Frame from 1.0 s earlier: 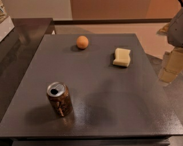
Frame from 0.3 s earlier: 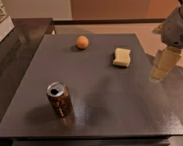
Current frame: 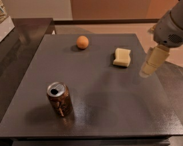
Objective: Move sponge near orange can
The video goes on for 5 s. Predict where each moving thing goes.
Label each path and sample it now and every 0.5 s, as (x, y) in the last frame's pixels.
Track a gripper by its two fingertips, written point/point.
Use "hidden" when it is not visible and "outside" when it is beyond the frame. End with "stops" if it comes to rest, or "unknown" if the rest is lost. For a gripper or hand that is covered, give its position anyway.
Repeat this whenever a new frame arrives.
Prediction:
yellow sponge: (122, 58) (122, 58) (122, 58) (122, 58) (122, 58) (121, 58) (119, 60) (117, 59) (115, 59) (109, 67) (105, 78)
robot gripper with beige fingers: (143, 75)/(149, 31) (134, 70)/(143, 33) (127, 68)/(138, 36) (123, 70)/(134, 42) (121, 73)/(132, 46) (120, 72)/(130, 49) (120, 68)/(125, 55) (119, 67)/(122, 55) (119, 68)/(120, 56) (115, 76)/(114, 61) (113, 88)/(110, 71)

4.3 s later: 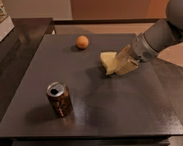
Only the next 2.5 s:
yellow sponge: (110, 63) (106, 74) (102, 86) (98, 96) (95, 103) (93, 106)
robot gripper with beige fingers: (116, 72)/(116, 57) (113, 84)/(111, 68) (111, 96)/(106, 78) (108, 107)/(102, 88) (105, 113)/(99, 94) (104, 117)/(97, 97)

